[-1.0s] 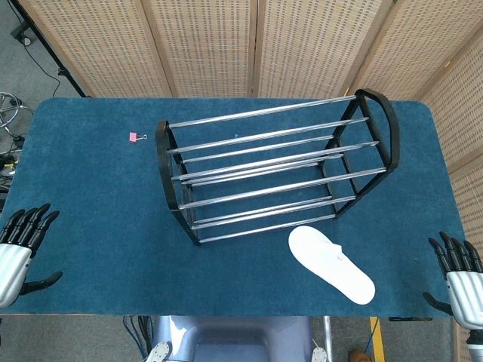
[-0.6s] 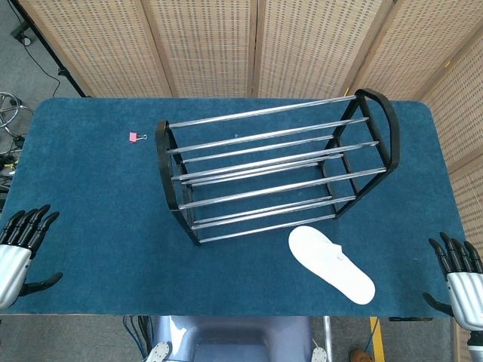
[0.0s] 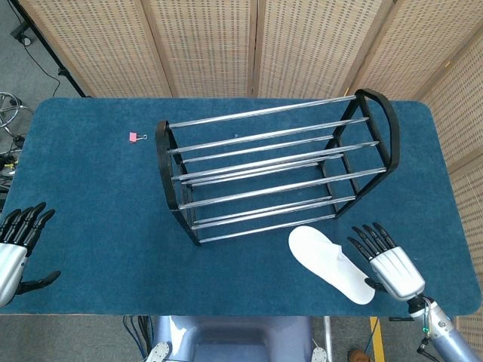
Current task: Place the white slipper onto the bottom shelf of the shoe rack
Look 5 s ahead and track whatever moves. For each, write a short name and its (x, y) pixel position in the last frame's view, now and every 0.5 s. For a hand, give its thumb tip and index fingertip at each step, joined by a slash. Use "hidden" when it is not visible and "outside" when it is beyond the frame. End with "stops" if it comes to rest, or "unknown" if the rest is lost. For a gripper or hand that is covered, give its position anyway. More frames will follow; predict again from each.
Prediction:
white slipper: (331, 265) (331, 265) (331, 265) (325, 268) (315, 271) (305, 260) (296, 245) (291, 240) (288, 228) (283, 213) (281, 206)
left robot hand: (60, 272)/(55, 210) (59, 271)/(53, 209) (60, 270)/(54, 208) (60, 269)/(54, 207) (60, 270)/(54, 208) (60, 269)/(54, 207) (58, 267)/(52, 206) (56, 266)/(48, 204) stops
right robot hand: (365, 280)/(348, 238) (352, 268)/(334, 236) (335, 265)/(321, 241) (328, 264)/(315, 250) (324, 264)/(313, 252) (312, 253)/(303, 241) (304, 238)/(295, 225) (294, 232)/(286, 220) (290, 219)/(283, 207) (285, 203)/(279, 190) (284, 197)/(279, 181)

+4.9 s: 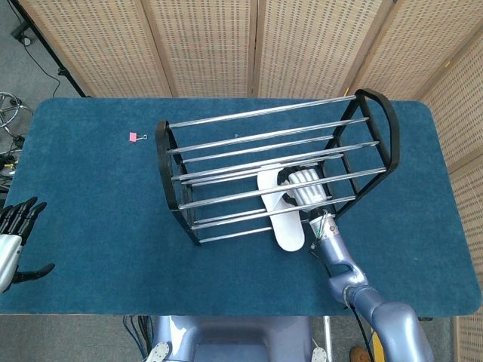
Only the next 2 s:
left robot hand: (54, 265)/(47, 203) (56, 265)/(48, 204) (57, 267)/(50, 205) (60, 269)/(54, 207) (63, 271)/(58, 209)
right robot hand: (284, 196)/(278, 184) (283, 201)/(280, 167) (285, 213)/(275, 176) (303, 236)/(288, 202) (335, 259)/(320, 229)

